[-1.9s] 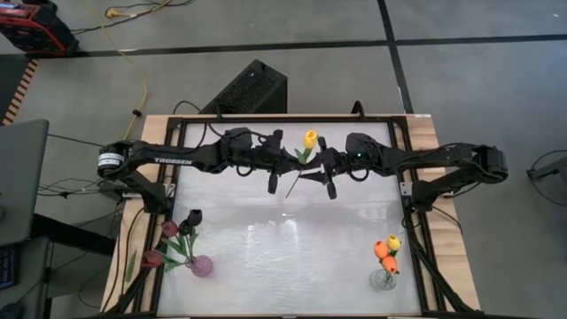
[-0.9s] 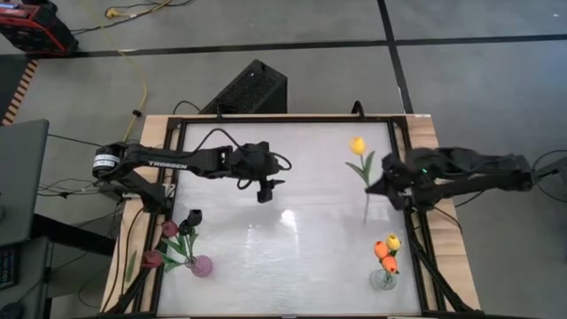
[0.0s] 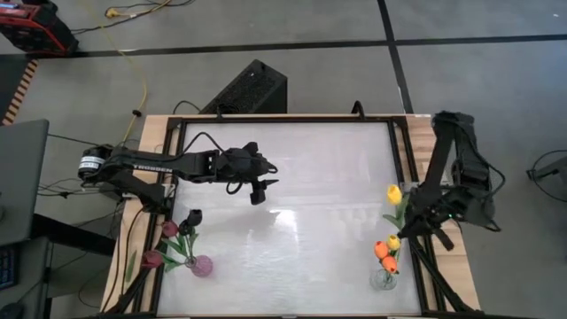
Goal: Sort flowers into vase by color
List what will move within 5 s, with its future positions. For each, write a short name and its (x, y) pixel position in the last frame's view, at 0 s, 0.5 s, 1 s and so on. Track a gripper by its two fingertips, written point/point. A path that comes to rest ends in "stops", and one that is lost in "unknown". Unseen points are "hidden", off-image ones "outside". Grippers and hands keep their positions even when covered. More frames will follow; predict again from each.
yellow tulip: (396, 214) (428, 248) (424, 250) (426, 257) (418, 264) (405, 269) (394, 269) stops
robot's left gripper: (277, 167)/(279, 179) (282, 163)/(284, 175) (285, 161)/(288, 172) (284, 161)/(287, 173) (283, 162)/(286, 174) (283, 165)/(285, 176) (283, 164)/(286, 176) (283, 164)/(285, 176) (280, 167)/(282, 179) (253, 157)/(255, 170) (235, 145)/(239, 157)
robot's right gripper: (399, 239)/(398, 239) (413, 255)/(412, 254) (412, 261)/(411, 260) (415, 264)/(414, 263) (404, 267)/(404, 267) (398, 274)/(397, 273) (392, 274)/(391, 269) (402, 279)/(400, 267) (392, 216)/(396, 210) (361, 189)/(364, 185) (329, 172)/(329, 172)

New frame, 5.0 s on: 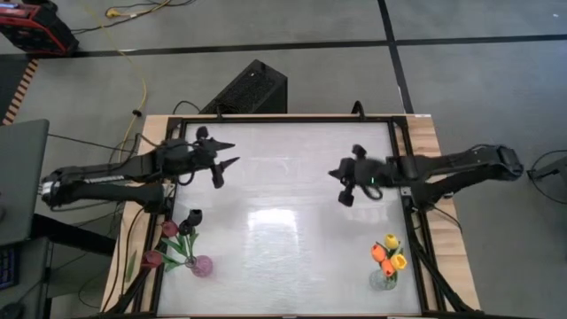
robot's left gripper: (235, 145)/(239, 157) (223, 158)/(226, 168) (225, 164)/(227, 174) (226, 168)/(228, 177) (226, 169)/(228, 178) (226, 168)/(228, 178) (225, 165)/(227, 175) (224, 159)/(227, 169) (221, 169)/(225, 177) stops
robot's right gripper: (329, 172)/(329, 172) (337, 153)/(337, 153) (341, 164)/(341, 164) (342, 157)/(342, 157) (356, 152)/(356, 152) (368, 142)/(368, 142) (358, 156)/(358, 156) (356, 162)/(356, 161) stops

